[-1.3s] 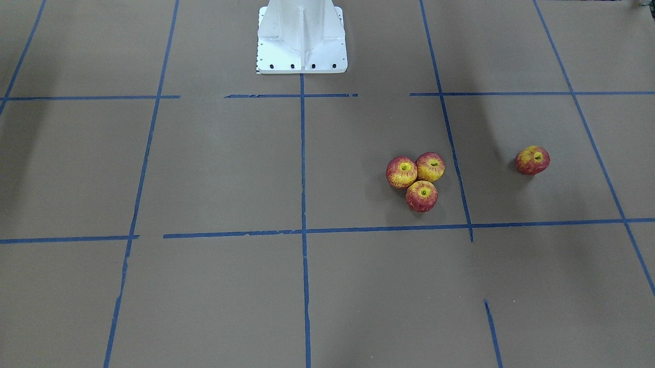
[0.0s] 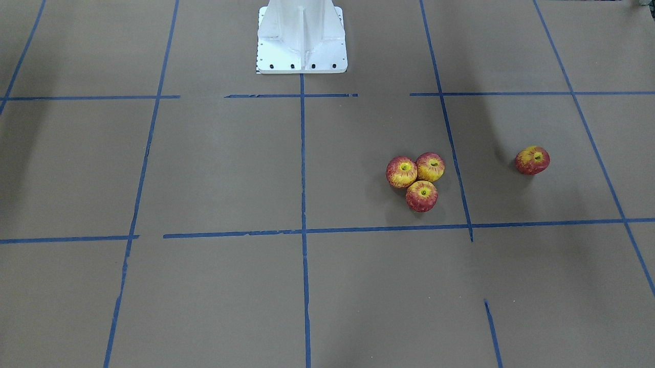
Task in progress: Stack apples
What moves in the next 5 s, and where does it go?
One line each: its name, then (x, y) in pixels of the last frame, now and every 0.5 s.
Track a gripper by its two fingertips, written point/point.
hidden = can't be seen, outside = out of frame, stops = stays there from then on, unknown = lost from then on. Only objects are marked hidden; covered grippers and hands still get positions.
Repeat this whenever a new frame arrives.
red-yellow apple: (532, 160) (532, 160) (532, 160) (532, 160) (531, 160) (530, 160) (509, 158) (454, 154) (435, 161) (427, 167) (427, 167)
robot's left gripper: outside (653, 135)/(623, 134) (572, 155)/(544, 157) (553, 160)/(524, 163) (552, 160)/(523, 164) (545, 161)/(517, 164) (526, 155)/(502, 156) (466, 153)/(442, 156) (439, 168)/(414, 174) (433, 166)/(408, 172) (433, 165)/(408, 170)

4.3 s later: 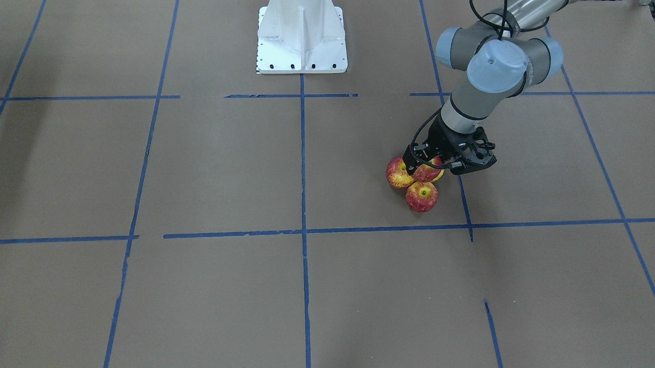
robot's left gripper: (435, 168)/(410, 173) (432, 165)/(408, 171) (433, 166)/(409, 171) (437, 166)/(407, 172) (444, 164)/(411, 171) (482, 156)/(444, 161) (577, 159)/(533, 159) outside outside outside outside

